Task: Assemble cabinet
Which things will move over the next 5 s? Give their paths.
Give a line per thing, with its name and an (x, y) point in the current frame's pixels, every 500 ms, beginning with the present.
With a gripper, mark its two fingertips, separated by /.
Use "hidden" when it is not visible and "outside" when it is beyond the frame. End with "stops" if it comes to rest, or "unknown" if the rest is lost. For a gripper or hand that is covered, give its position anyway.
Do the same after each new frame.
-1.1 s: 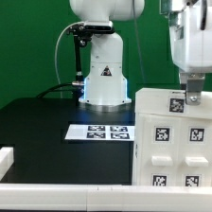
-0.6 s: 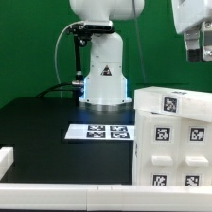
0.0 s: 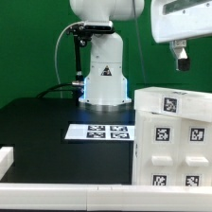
white cabinet top block: (177, 104) (177, 104) (177, 104) (177, 104) (177, 104) (177, 104) (179, 105) (180, 105) (180, 104) (183, 104) (184, 104)
white cabinet body with doors: (177, 153) (177, 153) (177, 153) (177, 153) (176, 153) (175, 153) (175, 153) (178, 153) (181, 153) stops
gripper: (187, 69)/outside (183, 75)/outside (174, 81)/outside (172, 89)/(208, 85) (168, 93)/(199, 88) (166, 100)/(194, 96) (164, 99)/(196, 97) (161, 97)/(200, 99) (164, 96)/(199, 100) (170, 96)/(189, 101) (175, 95)/(182, 101)

